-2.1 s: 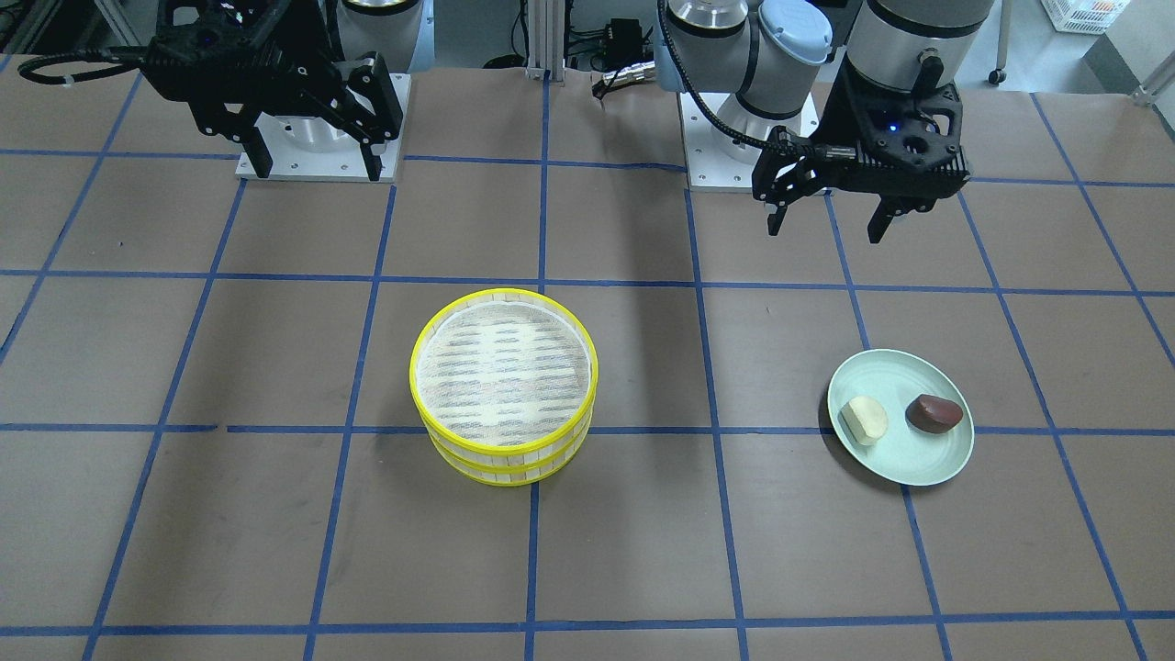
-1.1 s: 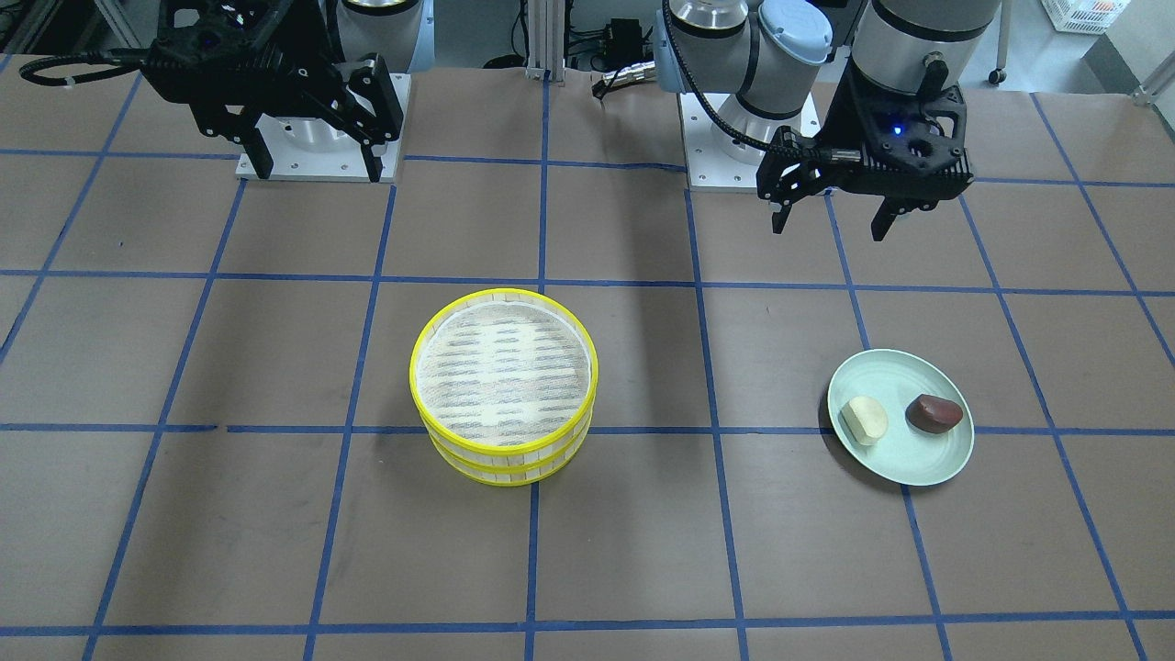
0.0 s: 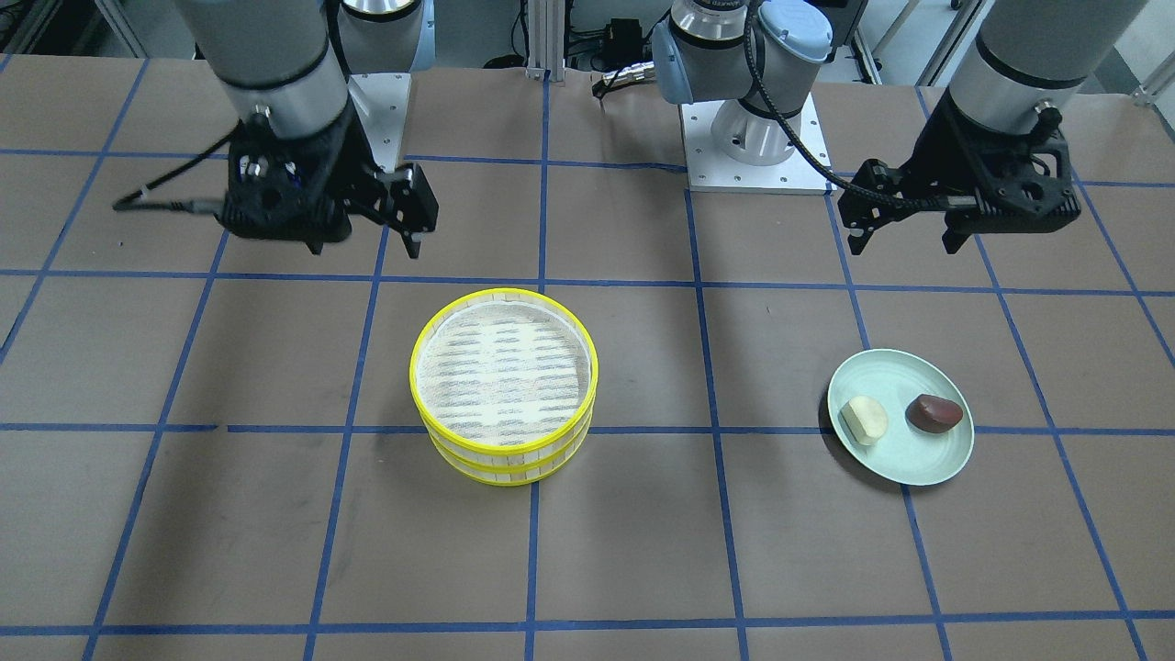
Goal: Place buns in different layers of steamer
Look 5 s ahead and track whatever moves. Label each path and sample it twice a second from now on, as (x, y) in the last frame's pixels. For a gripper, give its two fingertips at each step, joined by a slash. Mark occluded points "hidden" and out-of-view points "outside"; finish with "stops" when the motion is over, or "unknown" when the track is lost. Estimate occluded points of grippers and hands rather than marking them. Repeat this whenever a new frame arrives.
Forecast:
yellow-rimmed steamer layer: (503, 376) (503, 376) (503, 381) (503, 386) (484, 386) (436, 378) (387, 371) (348, 366) (331, 367) stops
white bun: (865, 420) (865, 420) (865, 420) (865, 420) (865, 420) (865, 420) (865, 420) (873, 416) (870, 405) (764, 408) (676, 405)
robot's left gripper: (937, 250)/(852, 251) (955, 302)/(878, 307) (944, 367)/(874, 372) (928, 412)/(866, 417) (905, 430)/(848, 434) (901, 427)/(848, 431) (885, 422)/(851, 425) (882, 421)/(874, 422) (899, 416)/(892, 417) (787, 413)/(782, 415) (658, 408)/(653, 410)
robot's right gripper: (408, 243)/(319, 240) (427, 365)/(356, 360) (446, 379)/(376, 374) (431, 379)/(399, 376) (418, 372)/(410, 371) (403, 353)/(395, 352) (308, 359)/(300, 359) (245, 364)/(238, 364) (233, 367)/(226, 368) stops

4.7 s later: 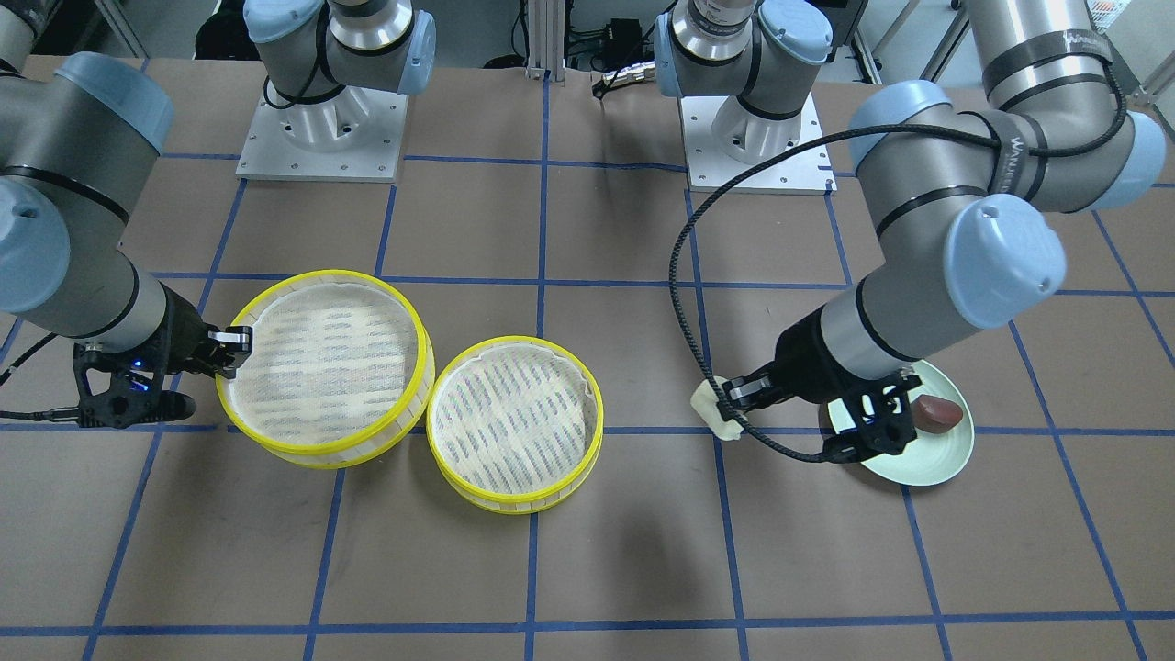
yellow-rimmed steamer layer: (325, 369) (325, 369) (325, 369) (326, 368) (333, 367) (374, 375) (430, 396) (487, 418) (507, 421) (510, 413) (510, 402)
white bun: (716, 409) (643, 402) (571, 395) (534, 411) (533, 446) (536, 446) hidden hidden hidden hidden hidden
robot's left gripper: (730, 411)/(725, 412) (615, 413)/(611, 414) (553, 408)/(548, 409) (559, 403)/(515, 405) (586, 407)/(521, 409) (718, 442)/(648, 443) (880, 426)/(806, 422) (966, 398)/(896, 379) (975, 402)/(911, 370) (959, 428)/(903, 388) (960, 436)/(906, 396)
robot's right gripper: (229, 368)/(222, 369) (230, 368)/(222, 369) (230, 368)/(223, 369) (231, 367)/(224, 368) (235, 366)/(228, 367) (278, 364)/(270, 364) (363, 368)/(356, 367) (401, 385)/(395, 383) (424, 390)/(418, 388) (425, 384)/(419, 382) (425, 378)/(419, 376)

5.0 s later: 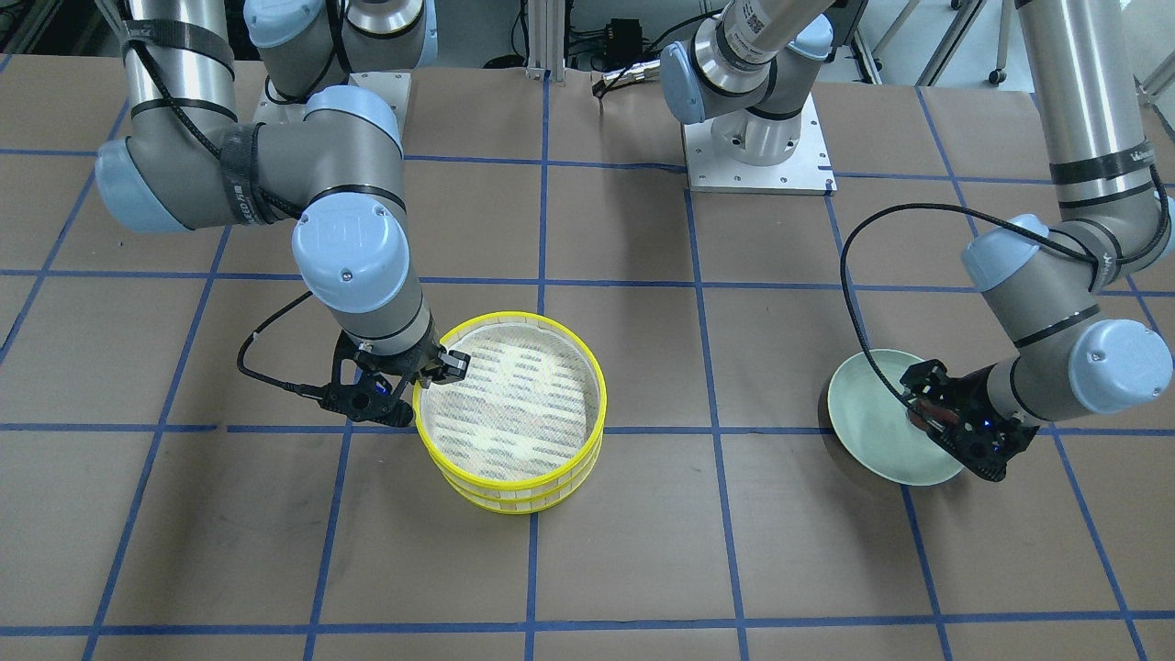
brown bun: (934, 413) (934, 413) (934, 413) hidden hidden hidden (738, 422) (618, 396) (583, 394) (577, 400) (572, 405)
robot's left gripper: (960, 436)/(906, 396) (951, 435)/(899, 395) (951, 432)/(900, 392) (939, 428)/(907, 403) (923, 429)/(908, 416) (870, 438)/(860, 430) (756, 430)/(745, 424) (617, 402)/(606, 397) (538, 378)/(526, 371) (548, 382)/(499, 356) (617, 393)/(544, 364)
robot's right gripper: (425, 378)/(419, 376) (434, 376)/(409, 370) (452, 368)/(380, 351) (418, 262)/(328, 250) (368, 184)/(273, 172) (363, 174)/(263, 170) stops

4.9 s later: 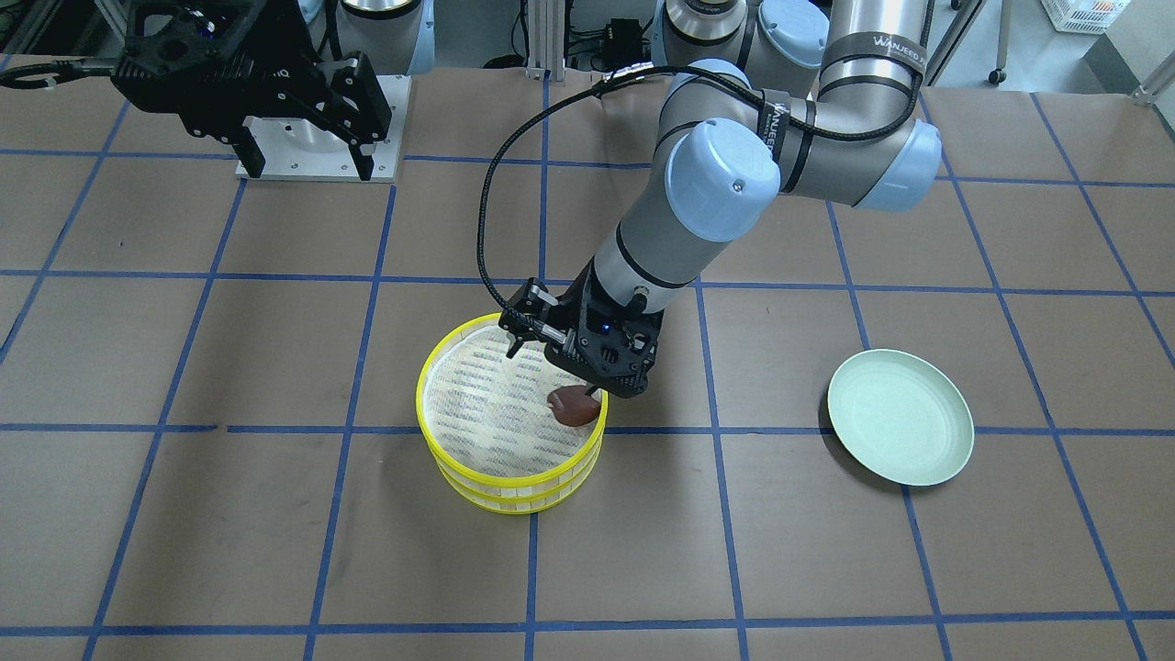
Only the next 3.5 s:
robot's left gripper: (586, 388)/(516, 355) (733, 392)/(654, 377) (891, 333)/(802, 333) (929, 280)/(839, 281) (921, 263)/(831, 263) (915, 261)/(825, 260) (899, 262)/(808, 258) (898, 259)/(807, 255)
robot's right gripper: (363, 173)/(262, 170) (369, 177)/(271, 174) (391, 231)/(301, 228) (398, 282)/(311, 275) (371, 229)/(277, 221) stops

